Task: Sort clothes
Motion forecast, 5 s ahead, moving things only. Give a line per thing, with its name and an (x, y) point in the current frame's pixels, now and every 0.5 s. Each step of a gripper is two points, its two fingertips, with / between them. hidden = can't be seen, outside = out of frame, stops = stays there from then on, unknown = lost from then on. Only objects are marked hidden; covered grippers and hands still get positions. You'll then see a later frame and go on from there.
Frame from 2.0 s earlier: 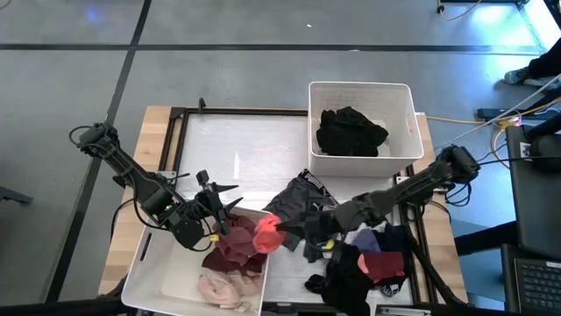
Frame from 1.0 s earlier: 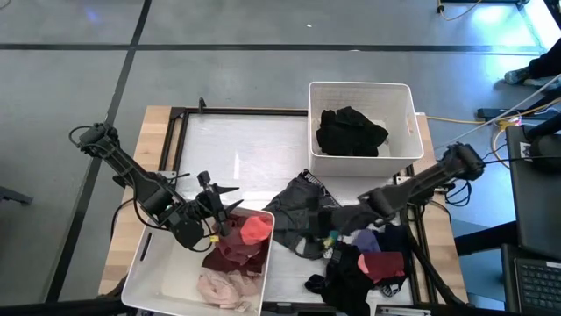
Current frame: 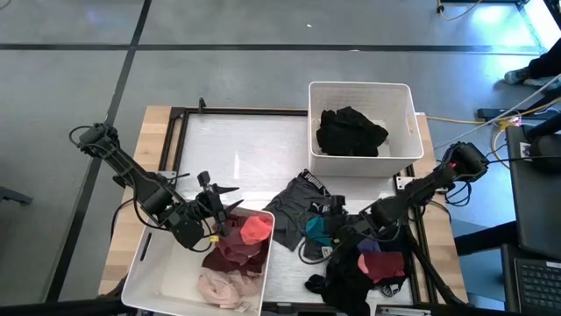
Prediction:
maroon and pink sock: (381, 265) (381, 265) (381, 265) (381, 265) (381, 265) (355, 255) (297, 238) (268, 243) (246, 255) (244, 283) (243, 299)
robot's right gripper: (320, 232)/(319, 218) (314, 230)/(314, 217) (345, 254)/(347, 241) (361, 277)/(368, 267) (366, 268)/(367, 266) (349, 259)/(349, 258) (297, 239)/(296, 238) (263, 251)/(262, 250) (256, 260)/(253, 251) (320, 259)/(321, 239) (360, 255)/(363, 238)

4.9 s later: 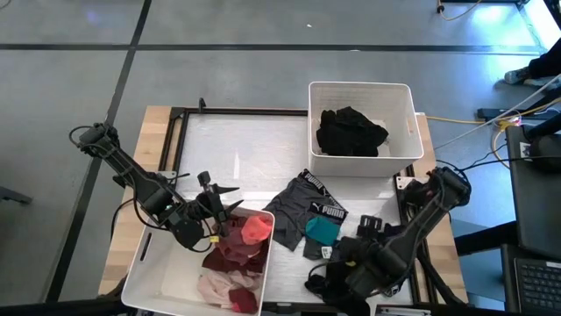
coral sock: hidden hidden hidden hidden (317, 262) (269, 256) (250, 248) (253, 253) stops
robot's left gripper: (240, 189)/(244, 199) (240, 189)/(244, 199) (240, 189)/(244, 199) (240, 189)/(244, 199) (240, 189)/(244, 199) (240, 189)/(244, 199) (240, 189)/(244, 199) (246, 197)/(249, 207) (268, 213)/(268, 225) (285, 190)/(286, 202) (312, 182)/(313, 193)
robot's right gripper: (354, 253)/(358, 235) (375, 278)/(377, 264) (376, 275)/(377, 267) (377, 270)/(377, 269) (321, 252)/(321, 251) (275, 246)/(275, 244) (251, 240)/(251, 238) (256, 237)/(254, 222) (311, 239)/(310, 223) (342, 228)/(345, 215) (344, 217)/(349, 205)

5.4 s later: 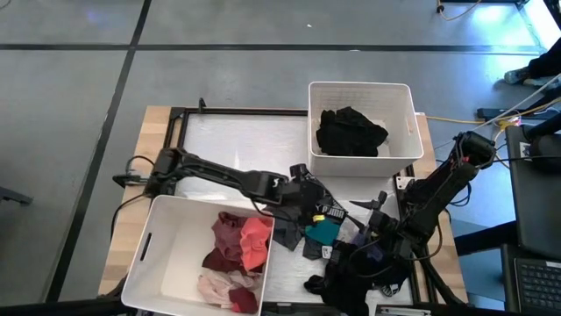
gray boxer shorts: (304, 213) (304, 213) (304, 213) (304, 213) (301, 211) (303, 209) (316, 198) (326, 171) (332, 137) (337, 104) (336, 118)
teal sock: (323, 230) (323, 230) (323, 230) (322, 229) (318, 226) (318, 225) (319, 225) (319, 223) stops
robot's left gripper: (318, 187)/(320, 197) (311, 183)/(315, 195) (301, 185)/(306, 196) (303, 190)/(306, 197) (302, 187)/(302, 187) (308, 186)/(308, 186) (320, 181)/(320, 181) (331, 155)/(331, 155) (344, 107)/(344, 108) (344, 64)/(345, 64) (352, 79)/(352, 79)

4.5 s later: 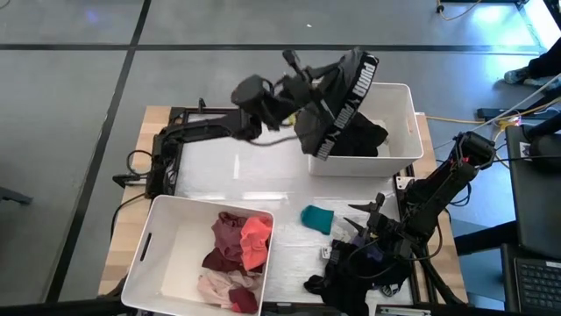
gray boxer shorts: (337, 104) (336, 118) (334, 130) stops
robot's left gripper: (344, 64)/(345, 64) (352, 79)/(352, 79) (343, 107)/(343, 109) (327, 113)/(330, 124) (322, 162)/(322, 176) (303, 211)/(301, 224) (280, 219)/(279, 233) (269, 226)/(267, 240) (266, 233)/(263, 247) stops
robot's right gripper: (344, 219)/(348, 207) (344, 219)/(348, 207) (344, 219)/(348, 207) (344, 219)/(348, 207) (344, 219)/(348, 207) (344, 222)/(348, 210) (341, 228)/(345, 215) (349, 271)/(346, 255) (352, 283)/(351, 269) (342, 275)/(342, 261) (342, 266)/(342, 265)

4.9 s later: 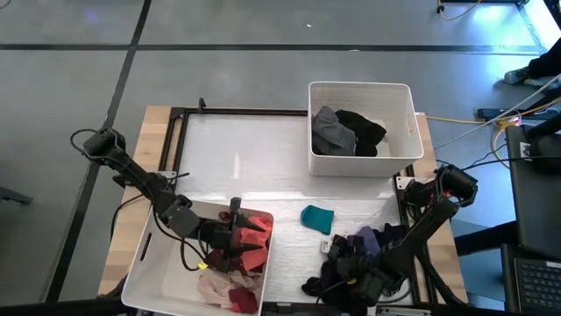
teal sock: (317, 219) (317, 213) (316, 207) (316, 203) stops
black garment: (339, 278) (341, 248) (342, 218) (347, 188) (365, 159) (384, 130) (389, 118) (377, 133) (379, 140) stops
maroon sock with white tag: (337, 251) hidden hidden hidden hidden hidden (350, 212) stops
robot's right gripper: (342, 267)/(342, 265) (343, 255)/(343, 254) (347, 212)/(347, 211) (358, 148)/(359, 148) (414, 71)/(415, 71) (437, 46)/(438, 45) (387, 74)/(388, 74) (378, 121)/(378, 120) (375, 132)/(385, 122) (353, 150)/(363, 137) (345, 208)/(348, 191)

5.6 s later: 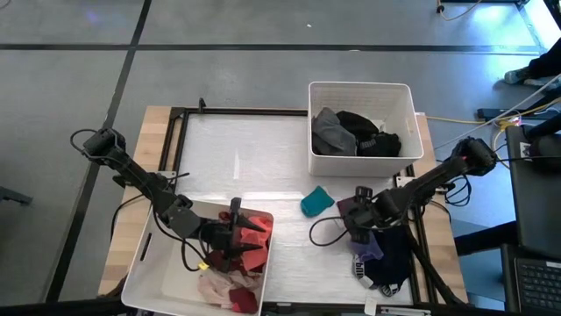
maroon sock with white tag: (350, 212) (349, 212) (336, 215) (304, 224) (272, 233) (243, 242) (217, 263) (202, 284) stops
robot's left gripper: (266, 233)/(263, 247) (267, 231)/(265, 245) (267, 231)/(265, 245) (257, 232)/(255, 246) (245, 223)/(245, 238) (237, 207)/(238, 222) (234, 201)/(235, 217) (236, 198)/(238, 214) (245, 198)/(246, 212) (248, 204)/(249, 218) (248, 204)/(249, 219)
robot's right gripper: (350, 226)/(351, 211) (348, 222)/(350, 211) (346, 217)/(346, 216) (322, 222)/(322, 220) (283, 232)/(283, 230) (252, 242)/(251, 239) (247, 256)/(242, 237) (300, 232)/(300, 213) (320, 221)/(325, 206) (310, 214)/(316, 201) (313, 213)/(316, 208)

